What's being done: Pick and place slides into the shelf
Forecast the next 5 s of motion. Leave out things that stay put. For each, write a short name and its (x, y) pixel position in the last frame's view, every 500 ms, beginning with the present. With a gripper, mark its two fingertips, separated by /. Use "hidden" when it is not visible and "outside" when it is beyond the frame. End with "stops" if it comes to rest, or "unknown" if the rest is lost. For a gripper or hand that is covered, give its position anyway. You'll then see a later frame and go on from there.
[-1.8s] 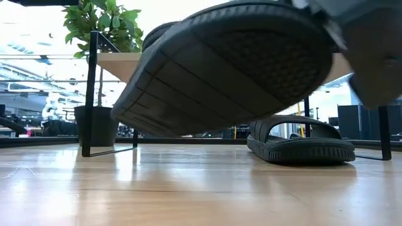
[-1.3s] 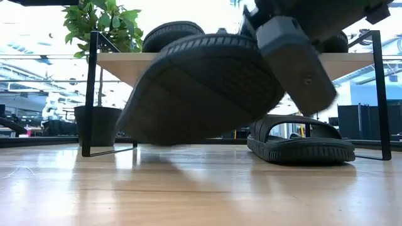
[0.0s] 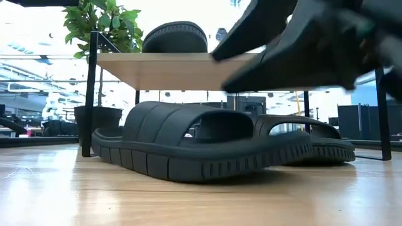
black slide sandal: (199, 144) (199, 144) (199, 144) (199, 144) (201, 144) (215, 142) (221, 138) (229, 141) (221, 141) (197, 140) (193, 140)
robot's left gripper: (80, 3)/outside outside (78, 7)/outside (109, 99)/(22, 101) (140, 114)/(109, 116) (162, 114)/(161, 118) (167, 114)/(169, 119) (154, 116)/(141, 120) (154, 119)/(136, 115) (157, 117)/(142, 116) (159, 118)/(145, 120)
robot's right gripper: (222, 91)/(216, 63) (311, 102)/(298, 93) (314, 122)/(314, 121) (295, 150)/(295, 150) (286, 149)/(286, 149) (289, 150)/(289, 150) (275, 139)/(275, 139) (277, 94)/(277, 94) (262, 125)/(261, 125) (244, 139)/(244, 139) (234, 136)/(234, 136)

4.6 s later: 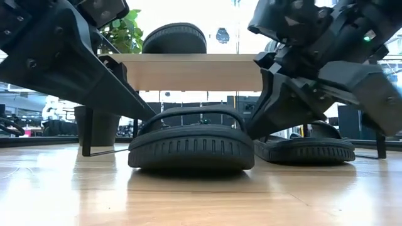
robot's left gripper: (158, 118)/(145, 116) (157, 116)/(138, 119) (153, 103)/(125, 99) (149, 104)/(116, 100) (126, 102)/(4, 47) (145, 65)/outside (158, 70)/outside (150, 64)/outside (106, 38)/(100, 34) (153, 130)/(153, 130) (185, 128)/(185, 128)
robot's right gripper: (241, 138)/(241, 138) (236, 130)/(236, 130) (258, 102)/(258, 102) (304, 81)/(304, 81) (252, 95)/(252, 95) (248, 99)/(248, 99) (253, 98)/(253, 98) (261, 97)/(261, 97) (259, 94)/(259, 94) (268, 101)/(268, 101) (256, 121)/(256, 121)

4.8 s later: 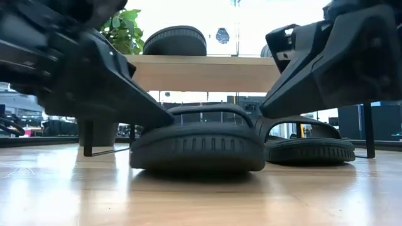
robot's left gripper: (174, 124)/(174, 124) (188, 128)/(188, 128) (195, 132)/(195, 132) (195, 135)/(195, 135) (174, 31)/(174, 31) outside outside outside (144, 7)/(144, 7) (144, 25)/(144, 25) (149, 44)/(149, 44)
robot's right gripper: (261, 118)/(261, 118) (238, 127)/(238, 127) (223, 129)/(223, 129) (227, 130)/(227, 130) (252, 50)/(252, 50) outside outside outside (298, 5)/(298, 5) (301, 37)/(301, 37) (301, 39)/(301, 39)

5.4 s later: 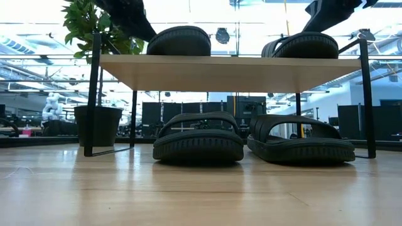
black slide sandal: (180, 44) (187, 43) (187, 43) (187, 43) (187, 43) (187, 44) (186, 45) (184, 44) (184, 39) (195, 32) (206, 29)
robot's left gripper: (161, 45)/(161, 45) (166, 41)/(166, 41) (169, 41)/(169, 41) (166, 30)/(164, 29) (169, 28)/(166, 35) (184, 26)/(182, 36) (182, 38)/(180, 49) (181, 40)/(180, 44) (181, 34)/(181, 35) (193, 18)/(193, 18) (213, 31)/(213, 32)
robot's right gripper: (299, 42)/(299, 42) (296, 46)/(296, 46) (283, 38)/(283, 38) (262, 28)/(261, 28) (253, 22)/(251, 22) (256, 19)/(254, 20) (257, 20)/(255, 22) (260, 16)/(257, 18) (262, 19)/(259, 21) stops

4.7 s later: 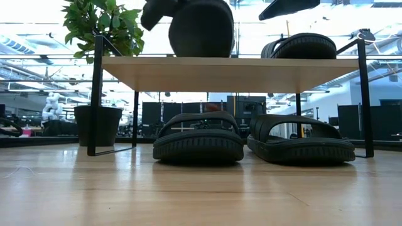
black slide sandal: (202, 30) (209, 29) (217, 28) (225, 27) (230, 30) (234, 37) (242, 42) (247, 43) stops
robot's left gripper: (203, 20)/(203, 21) (216, 28)/(216, 29) (221, 20)/(221, 20) (223, 15)/(223, 15) (228, 20)/(229, 20) (225, 28)/(226, 28) (237, 28)/(238, 31) (231, 26)/(237, 36) outside (254, 3)/(254, 4) (251, 23)/(251, 23)
robot's right gripper: (262, 19)/(259, 21) (262, 19)/(259, 21) (262, 19)/(259, 21) (264, 16)/(260, 19) (263, 16)/(260, 18) (263, 15)/(260, 18) (263, 14)/(260, 17) (266, 9)/(262, 13) (266, 9)/(262, 13) (264, 14)/(262, 16) (264, 13)/(262, 16)

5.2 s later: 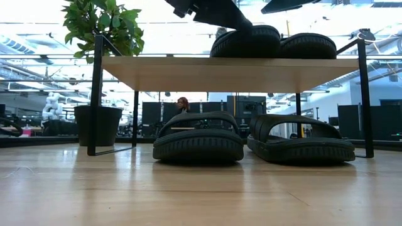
robot's left gripper: (249, 28)/(249, 28) outside outside outside outside outside outside (90, 23)/(90, 23) (84, 24)/(84, 24) (90, 50)/(90, 50) (89, 53)/(89, 53)
robot's right gripper: (264, 13)/(262, 16) (267, 9)/(264, 11) outside outside outside outside outside outside (338, 13)/(338, 13) (337, 22)/(337, 22) (330, 36)/(330, 36)

